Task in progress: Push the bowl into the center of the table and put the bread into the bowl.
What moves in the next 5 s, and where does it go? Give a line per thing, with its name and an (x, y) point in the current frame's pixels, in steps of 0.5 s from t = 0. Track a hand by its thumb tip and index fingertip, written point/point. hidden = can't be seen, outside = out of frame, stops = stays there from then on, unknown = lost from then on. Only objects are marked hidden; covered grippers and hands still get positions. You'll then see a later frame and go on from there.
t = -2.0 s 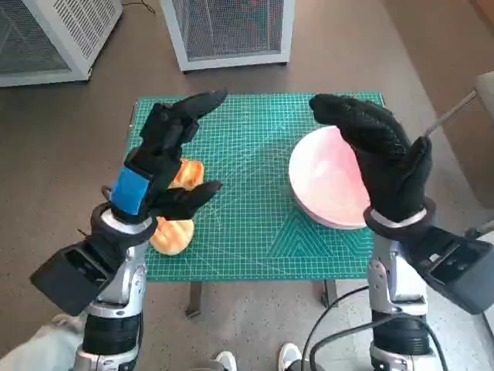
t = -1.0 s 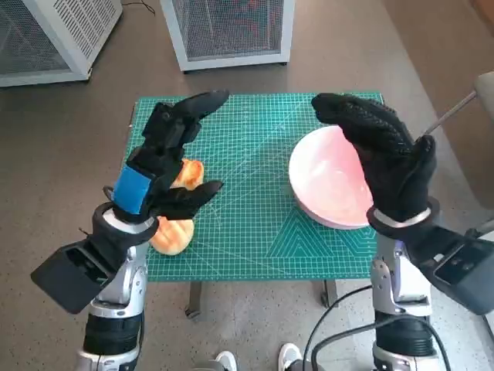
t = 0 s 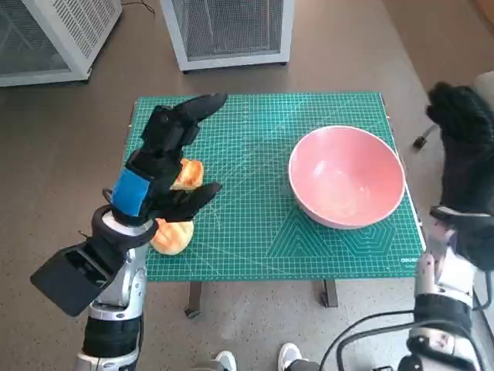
pink bowl: (347, 177) (347, 177) (343, 178) (328, 179) (308, 182) (291, 185) (280, 187) stops
hand on the left: (220, 185)/(226, 96) (219, 186)/(225, 97) (218, 186)/(224, 96) (213, 188)/(218, 97) (207, 189)/(210, 100) (202, 191)/(204, 101) (200, 191)/(201, 101) (199, 191)/(199, 100) (197, 187)/(194, 100) (195, 183)/(188, 99) (190, 183)/(188, 103)
hand on the right: (492, 131)/(432, 90) (492, 144)/(451, 113) (477, 149)/(438, 132) (440, 149)/(408, 138) (417, 142)/(382, 133) (401, 134)/(364, 125) (389, 128)/(351, 119) (383, 125)/(346, 118) (405, 113)/(346, 94) (428, 101)/(347, 70) (447, 119)/(350, 78)

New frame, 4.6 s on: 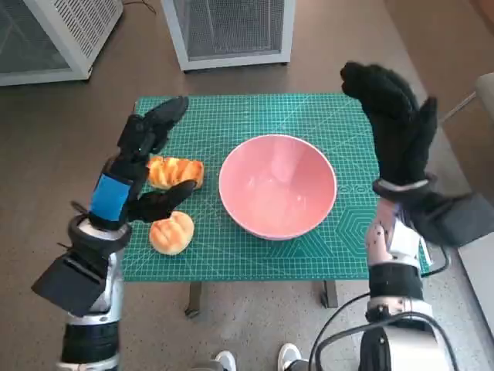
long ridged bread: (176, 172) (176, 172) (176, 172) (176, 172) (176, 172) (176, 172) (177, 153) (178, 134) (190, 119) (220, 111) (279, 159)
hand on the left: (194, 182)/(187, 99) (189, 183)/(188, 104) (184, 183)/(189, 109) (182, 185)/(189, 121) (181, 187)/(188, 132) (179, 189)/(188, 144) (177, 171)/(189, 129) (176, 153)/(191, 113) (185, 139)/(203, 101) (211, 131)/(231, 93) (260, 173)/(289, 151)
hand on the right: (432, 98)/(347, 66) (451, 125)/(350, 82) (470, 151)/(354, 97) (469, 153)/(354, 99) (467, 154)/(353, 102) (466, 155)/(352, 104) (466, 157)/(352, 104) (467, 160)/(352, 105) (467, 162)/(352, 106) (469, 162)/(351, 106) (463, 165)/(347, 112)

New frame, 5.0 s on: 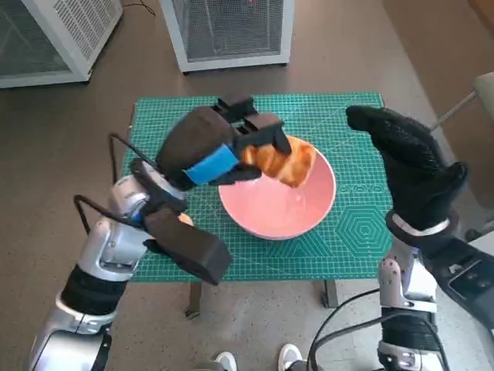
long ridged bread: (279, 159) (275, 169) (272, 179) (269, 190) (267, 206) (270, 195) stops
hand on the left: (260, 173)/(289, 151) (258, 184)/(292, 152) (256, 195)/(294, 152) (245, 205)/(284, 150) (195, 213)/(225, 134) (167, 233)/(194, 153) (159, 246)/(185, 166) (170, 257)/(195, 189) (172, 256)/(197, 200) (172, 251)/(198, 210) (170, 249)/(195, 219)
hand on the right: (463, 165)/(347, 112) (463, 167)/(347, 113) (464, 168)/(347, 114) (464, 171)/(346, 116) (462, 176)/(346, 121) (461, 173)/(345, 120) (462, 170)/(345, 120) (467, 167)/(348, 119) (471, 167)/(350, 118) stops

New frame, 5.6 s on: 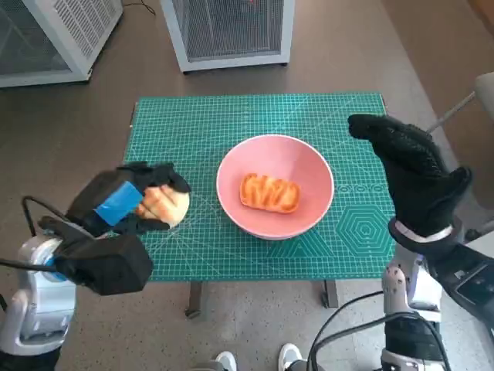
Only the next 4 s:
round bread bun: (162, 204) (188, 170) (241, 171) (273, 178) (273, 192) (274, 205) (277, 213) stops
hand on the left: (169, 226)/(188, 190) (193, 197)/(217, 155) (240, 197)/(270, 162) (268, 202)/(303, 172) (270, 210)/(306, 173) (267, 209)/(305, 153) (259, 198)/(290, 123) (253, 168)/(259, 63) (238, 143)/(230, 34)
hand on the right: (467, 169)/(350, 121) (460, 168)/(345, 123) (461, 170)/(345, 124) (464, 173)/(346, 125) (464, 175)/(347, 125) (458, 173)/(343, 124) (457, 167)/(342, 120) (453, 140)/(337, 96) (449, 110)/(333, 69)

